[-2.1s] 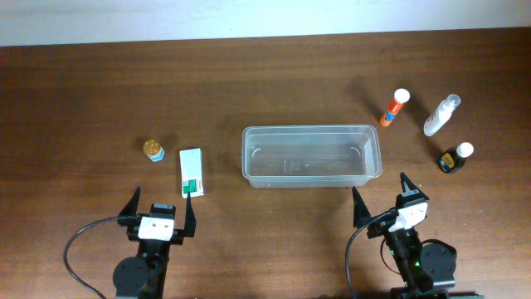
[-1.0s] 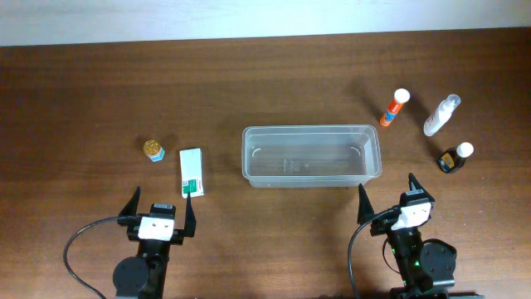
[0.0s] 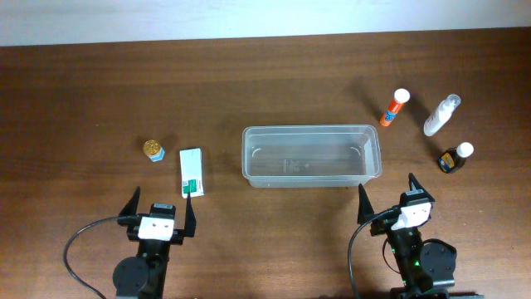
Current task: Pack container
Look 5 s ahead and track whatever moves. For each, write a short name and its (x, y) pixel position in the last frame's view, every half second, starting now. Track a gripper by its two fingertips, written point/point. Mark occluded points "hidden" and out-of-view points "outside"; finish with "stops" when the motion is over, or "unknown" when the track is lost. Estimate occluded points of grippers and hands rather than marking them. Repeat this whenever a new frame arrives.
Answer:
robot's right gripper: (361, 185)/(404, 177) (360, 184)/(402, 176) (402, 175)/(457, 174) (472, 146)/outside (491, 141)/outside (468, 140)/(508, 157) (446, 137)/(483, 139) (437, 148)/(473, 145) (442, 155)/(461, 154) (447, 156)/(458, 155) (449, 155)/(457, 156)

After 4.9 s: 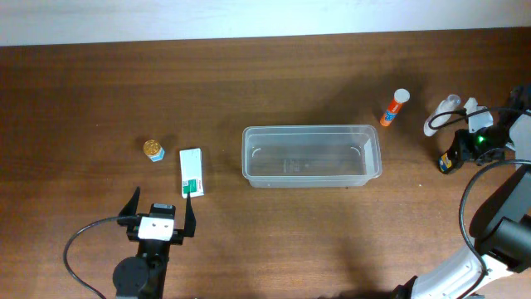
dark bottle with white cap: (455, 158) (452, 157) (430, 137) (353, 139) (280, 154) stops
robot's right gripper: (449, 155)/(457, 155) (447, 154)/(455, 156) (443, 119)/(452, 121) (358, 112)/(368, 110) (349, 105)/(360, 103) (341, 93)/(365, 89) (401, 82)/(425, 87) (445, 79)/(466, 92) (456, 92)/(477, 106) (444, 93)/(464, 105) (442, 99)/(459, 109)

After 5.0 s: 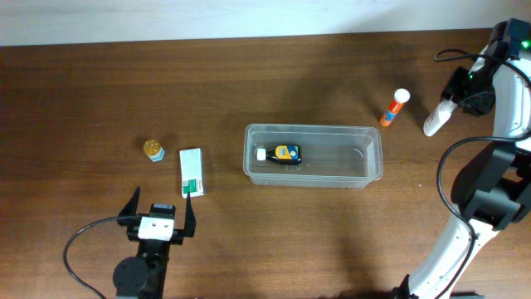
white spray bottle: (441, 115) (441, 115) (442, 113) (451, 101) (358, 114) (344, 142) (353, 145) (362, 146) (366, 147) stops
robot's right gripper: (442, 99)/(459, 109) (444, 104)/(453, 109) (444, 106)/(451, 110) (455, 93)/(465, 97) (358, 110)/(368, 108) (342, 133)/(350, 133) (355, 133)/(364, 134) (358, 137)/(367, 137) (359, 136)/(376, 136) (370, 78)/(403, 81) (388, 82)/(417, 90)

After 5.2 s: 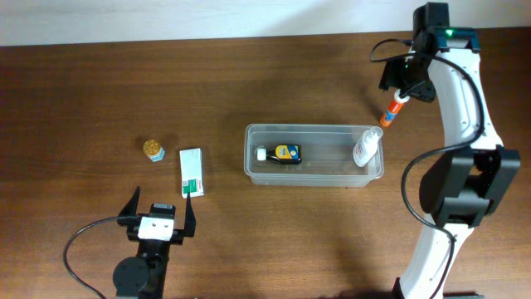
orange tube with white cap: (395, 107) (394, 107) (395, 108) (404, 113) (394, 104) (364, 154) (360, 150) (355, 145) (350, 140) stops
robot's right gripper: (384, 87)/(412, 96) (387, 93)/(404, 98) (390, 97)/(400, 100) (405, 97)/(411, 99) (397, 89)/(405, 90) (360, 139)/(367, 139) (346, 135)/(352, 135) (350, 130)/(357, 130) (348, 130)/(356, 131) (344, 122)/(358, 123) (367, 72)/(414, 78)

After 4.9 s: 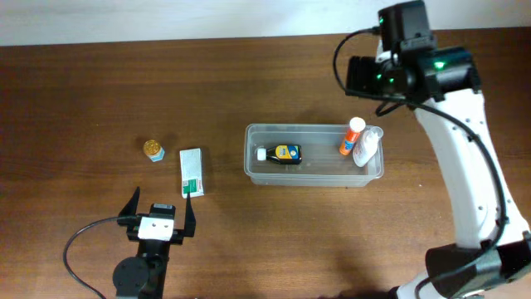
robot's left gripper: (140, 189)/(186, 193) (140, 189)/(186, 193) (140, 189)/(186, 193) (139, 187)/(185, 192) (132, 159)/(182, 167) (173, 142)/(211, 147) (170, 168)/(207, 163) (173, 183)/(209, 177) (165, 184)/(202, 176) (167, 184)/(203, 176) (177, 182)/(194, 178)
robot's right gripper: (353, 80)/(391, 83) (447, 77)/(491, 98) (444, 97)/(483, 118) stops

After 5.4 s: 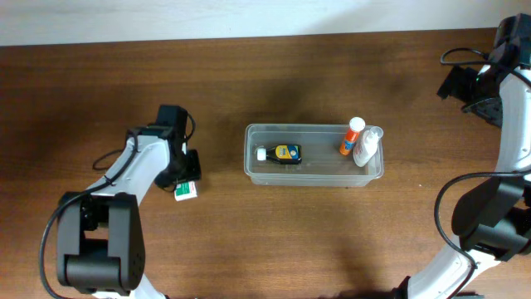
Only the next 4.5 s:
white and green box: (184, 175) (222, 130) (284, 136) (309, 155) (308, 168) (305, 173) stops
robot's left gripper: (176, 182)/(194, 178) (203, 127)/(223, 126) (275, 134)/(290, 149) (301, 140)/(309, 160) (325, 154)/(329, 177) (306, 90)/(324, 129) (164, 92)/(206, 96) (121, 122)/(161, 113) (138, 152)/(175, 143) (142, 153)/(177, 145)

